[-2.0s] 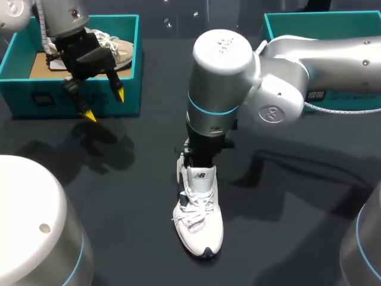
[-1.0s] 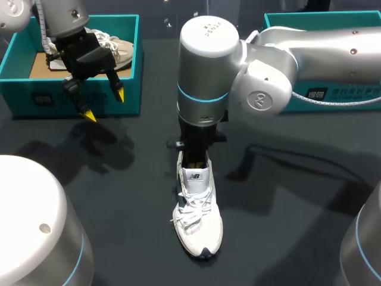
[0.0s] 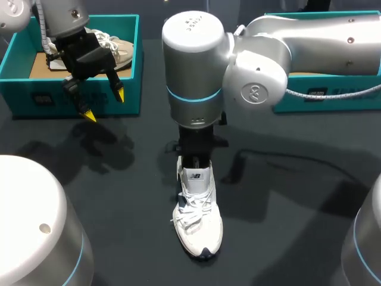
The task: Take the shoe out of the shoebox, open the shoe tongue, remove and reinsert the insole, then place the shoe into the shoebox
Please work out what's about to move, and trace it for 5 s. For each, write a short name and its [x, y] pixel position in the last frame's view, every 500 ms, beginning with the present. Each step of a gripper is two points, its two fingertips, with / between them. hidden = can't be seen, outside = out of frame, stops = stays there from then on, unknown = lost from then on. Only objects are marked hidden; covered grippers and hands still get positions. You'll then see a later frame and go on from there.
robot's right gripper: [194, 174]/[198, 174] [183, 174]/[200, 172] [173, 180]/[207, 178] [175, 184]/[210, 182] [183, 185]/[208, 183] [188, 186]/[201, 184] [192, 181]/[197, 181] [195, 175]/[200, 174] [193, 169]/[208, 161] [197, 164]/[215, 137] [201, 156]/[203, 123]

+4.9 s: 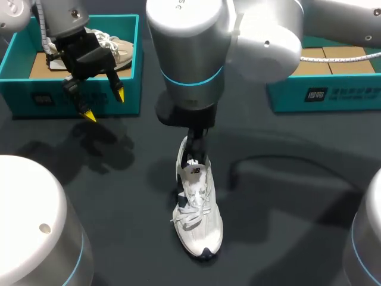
white and navy sneaker: [198, 203] [198, 203] [198, 203] [198, 203] [198, 203] [198, 203] [204, 194] [208, 184] [231, 164] [256, 142] [282, 121]
robot's right gripper: [202, 159]/[206, 127] [196, 147]/[193, 117] [195, 150]/[193, 122] [191, 155]/[190, 128] [193, 159]/[192, 132] [193, 154]/[192, 140] [191, 150]/[191, 146] [197, 137]/[197, 133] [214, 112]/[213, 108] [215, 111]/[215, 107] [236, 87]/[235, 83]

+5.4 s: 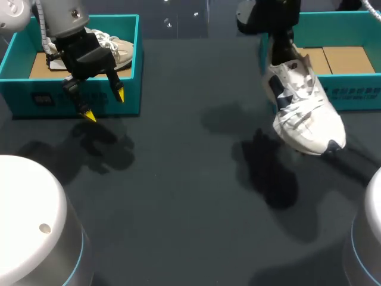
white and navy sneaker: [302, 103] [340, 91] [363, 71] [380, 51] [380, 51] [380, 52] [379, 53] [376, 55] [356, 38] [351, 36] [349, 38]
robot's right gripper: [276, 59]/[275, 55] [309, 49]/[308, 45] [339, 28]/[337, 25] [366, 8]/[364, 4] [366, 7]/[364, 3] [375, 4]/[373, 1] outside outside outside outside outside

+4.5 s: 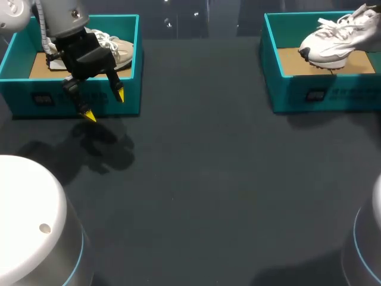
white and navy sneaker: [351, 36] [349, 38] [348, 40] [346, 43] [342, 51] [338, 60] [336, 65] [334, 71] stops
robot's right gripper: outside outside outside outside outside outside outside [380, 69]/outside [377, 73]/outside [376, 76]/outside [371, 75]/outside

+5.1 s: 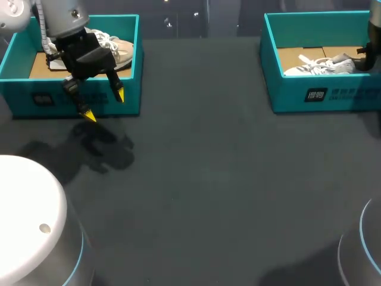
robot's left gripper: [119, 103]/[95, 121] [119, 103]/[95, 121] [119, 103]/[95, 121] [119, 103]/[95, 121] [119, 103]/[95, 121] [113, 92]/[86, 109] [88, 58]/[57, 71] [67, 35]/[35, 44] [64, 30]/[33, 38] [64, 29]/[35, 34] [65, 29]/[36, 32]
robot's right gripper: [371, 75]/outside [365, 67]/outside [367, 53]/outside [363, 45]/outside [362, 50]/outside stops

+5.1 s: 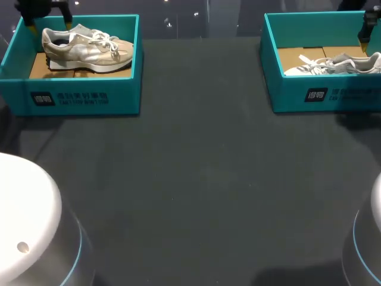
beige sneaker: [86, 51] [86, 51] [86, 51] [86, 51] [86, 51] [86, 51] [86, 50] [85, 49] [79, 39] [74, 26] [71, 12]
robot's left gripper: [67, 29]/[38, 32] [64, 33]/[36, 33] [60, 36]/[34, 34] [60, 43]/[34, 40] [58, 48]/[34, 46] [58, 51]/[38, 49] [50, 51]/[43, 50] [47, 50]/[42, 50] [41, 45]/[36, 45] [34, 30]/[29, 30] [30, 15]/[25, 15]

